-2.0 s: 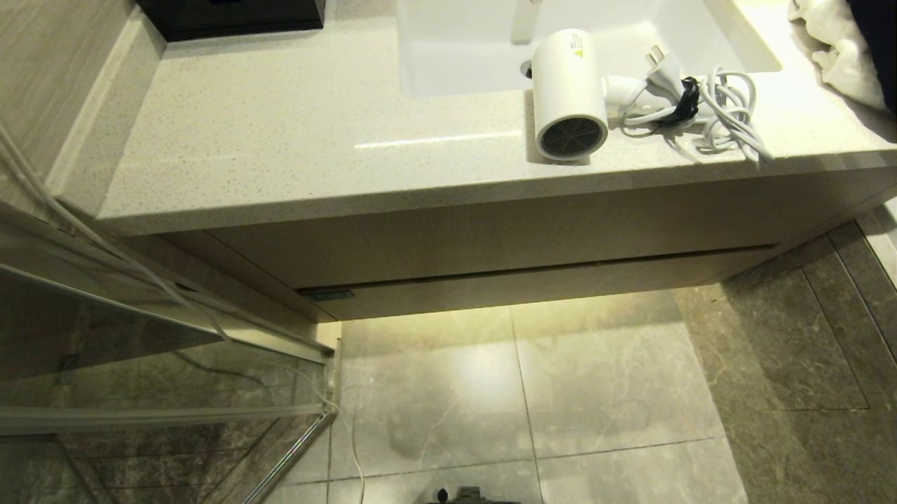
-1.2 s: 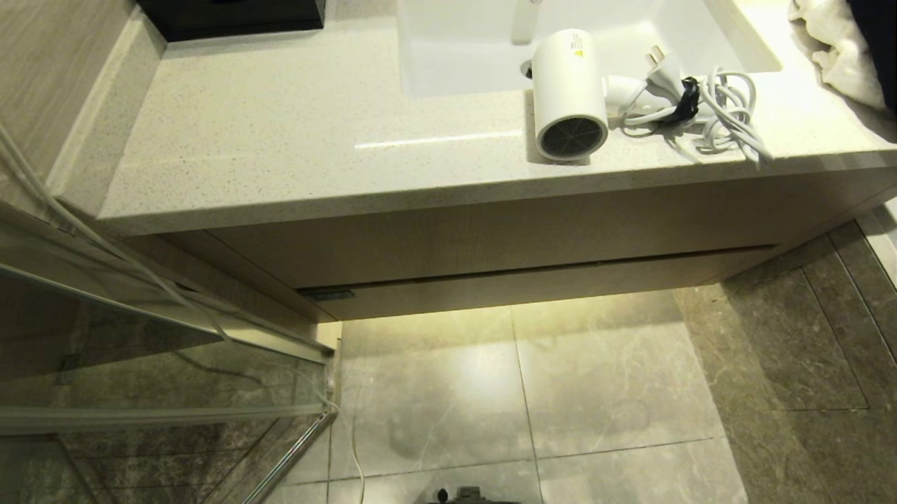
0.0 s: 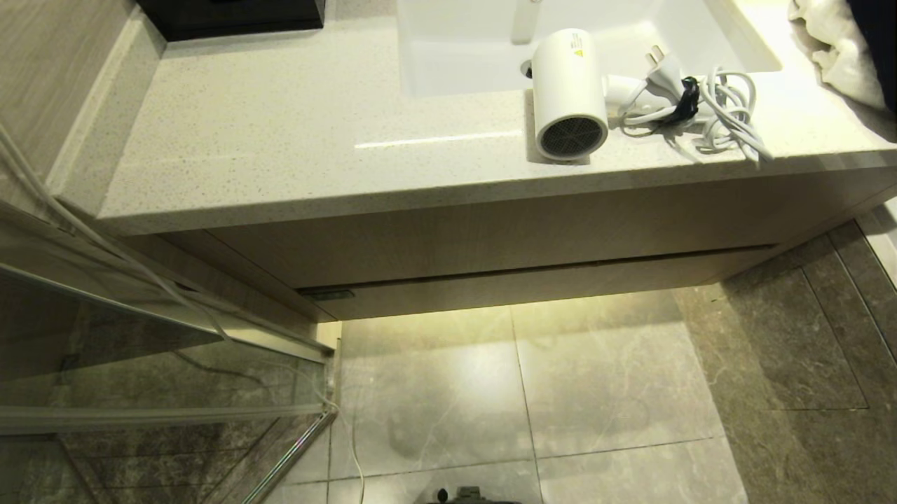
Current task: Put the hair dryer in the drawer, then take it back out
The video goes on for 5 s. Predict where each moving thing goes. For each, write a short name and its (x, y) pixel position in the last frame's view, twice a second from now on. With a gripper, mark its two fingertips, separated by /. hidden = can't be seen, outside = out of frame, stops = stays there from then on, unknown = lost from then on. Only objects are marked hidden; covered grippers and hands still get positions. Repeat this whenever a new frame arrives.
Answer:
wooden drawer: (535, 283) (535, 283) (535, 283) (535, 283) (535, 283) (535, 283) (535, 283) (539, 273) (542, 262) (549, 248) (552, 238)

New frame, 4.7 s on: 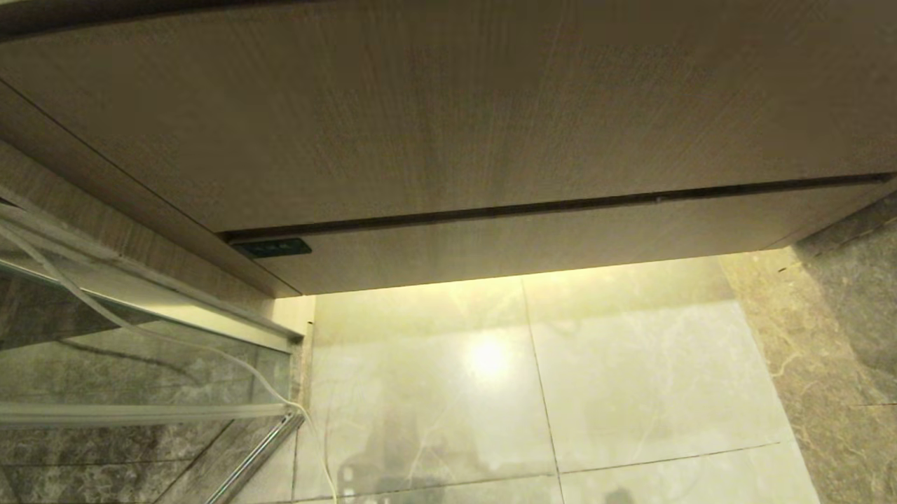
robot's right gripper: outside outside outside/(887, 479) (798, 437)/(831, 359) (716, 349)/(736, 270) (662, 300)/(670, 227) (654, 289)/(662, 216) (646, 264)/(656, 193) (635, 261)/(645, 192) (633, 267)/(641, 201) (660, 305)/(667, 241)

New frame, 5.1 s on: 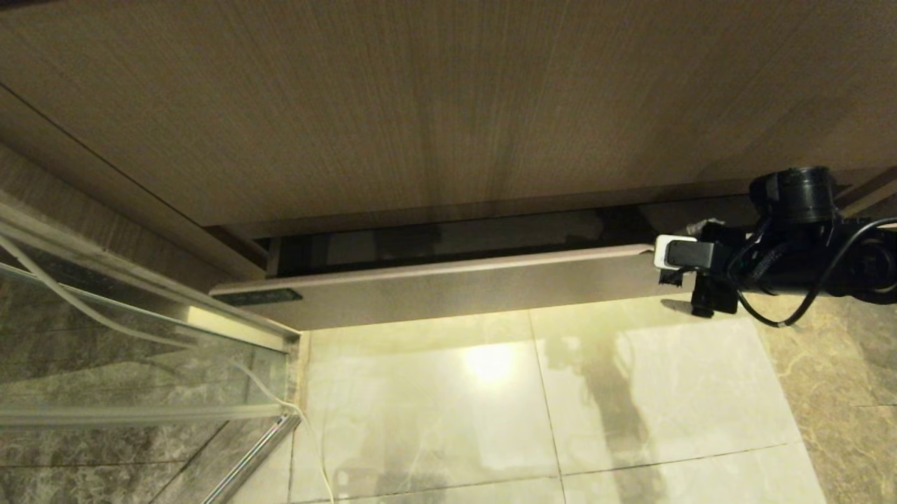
wooden drawer: (551, 259) (552, 278) (554, 297) (558, 316) (562, 335) (565, 344) (566, 350) (568, 356) (575, 358) (623, 377) (653, 389)
robot's right gripper: (665, 316)/(670, 252) (677, 330)/(683, 263) (773, 379)/(797, 295) (863, 433)/outside outside outside outside stops

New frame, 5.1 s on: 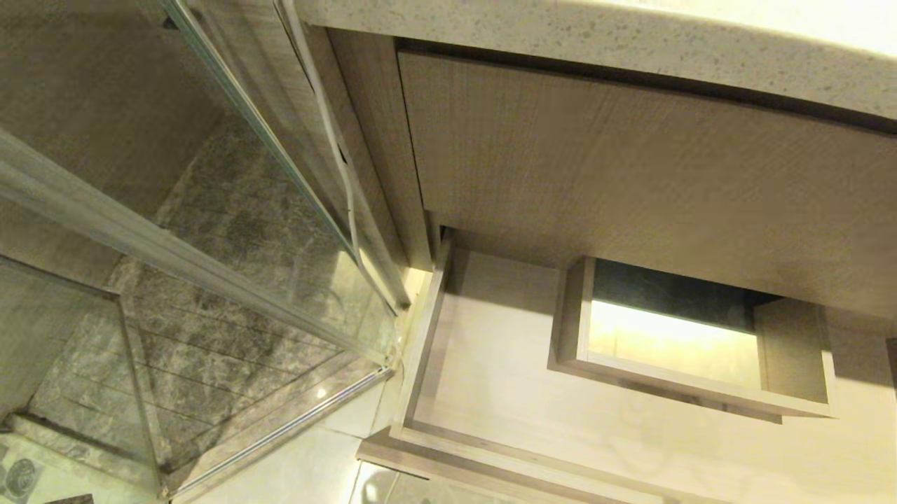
wooden drawer: (662, 392) (598, 378) (577, 371) (617, 391) (646, 405) (626, 397) (580, 382) (566, 378) stops

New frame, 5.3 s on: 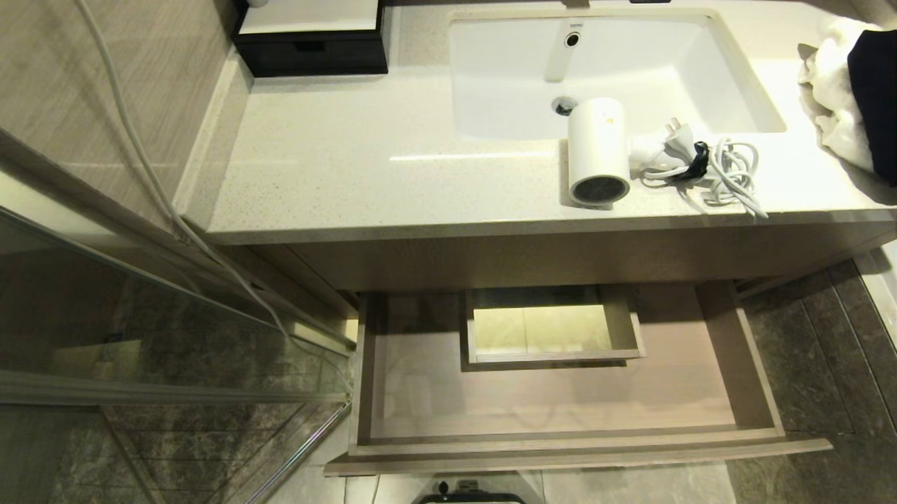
wooden drawer: (559, 377) (556, 377) (556, 377) (556, 377) (556, 377) (556, 377) (556, 381) (560, 412) (563, 437) (566, 458) (568, 468)

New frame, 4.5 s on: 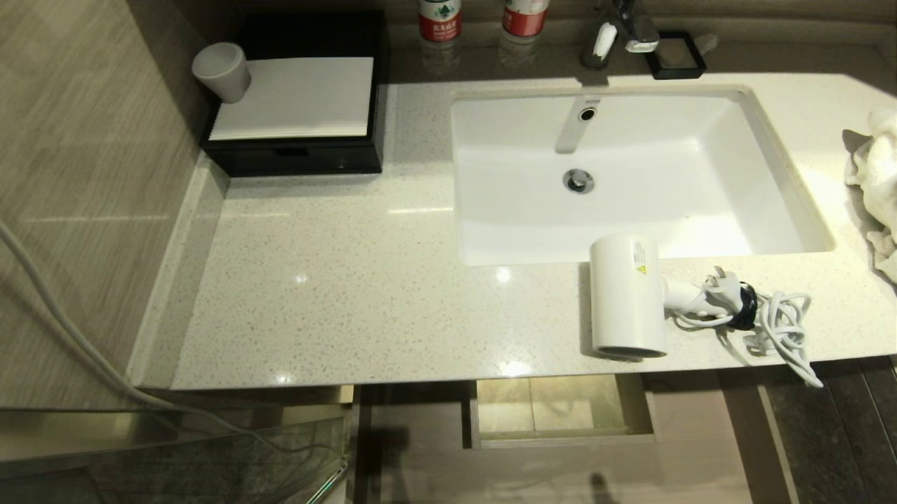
wooden drawer: (566, 458) (568, 468) (570, 477) stops

